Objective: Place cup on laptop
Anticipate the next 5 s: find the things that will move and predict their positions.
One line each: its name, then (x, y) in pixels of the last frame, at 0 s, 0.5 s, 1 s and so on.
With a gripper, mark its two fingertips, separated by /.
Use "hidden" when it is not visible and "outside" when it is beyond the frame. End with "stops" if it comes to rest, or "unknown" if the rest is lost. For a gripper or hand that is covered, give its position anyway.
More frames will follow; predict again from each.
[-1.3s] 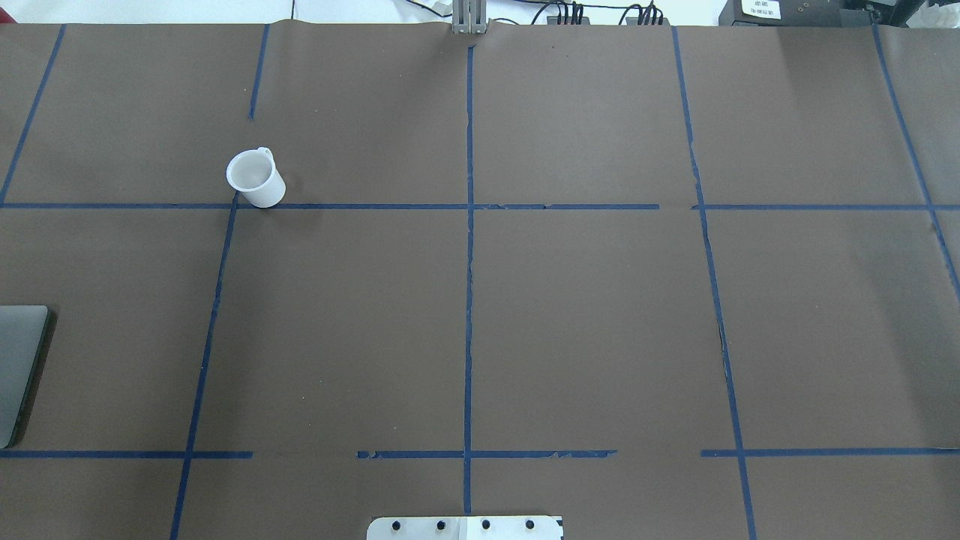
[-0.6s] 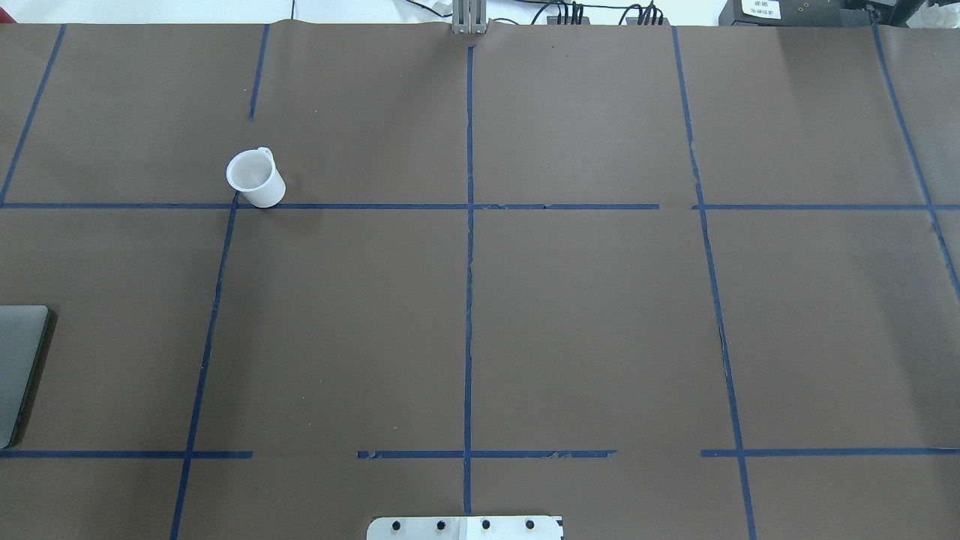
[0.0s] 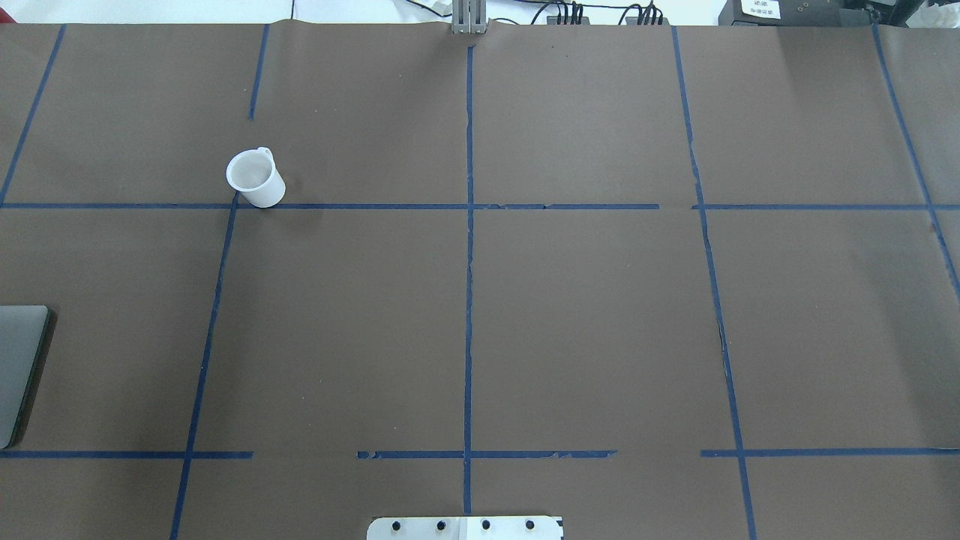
white cup: (257, 177) (257, 177) (257, 177) (255, 178) (254, 180) (251, 178) (173, 195) (99, 213) hidden hidden hidden
black robot gripper: outside (118, 152)/(58, 144) (212, 130)/(153, 125) (253, 142)/(206, 137) (275, 165)/(244, 160) (273, 165)/(258, 161) (196, 179)/(185, 177) (123, 193)/(113, 192) outside outside outside

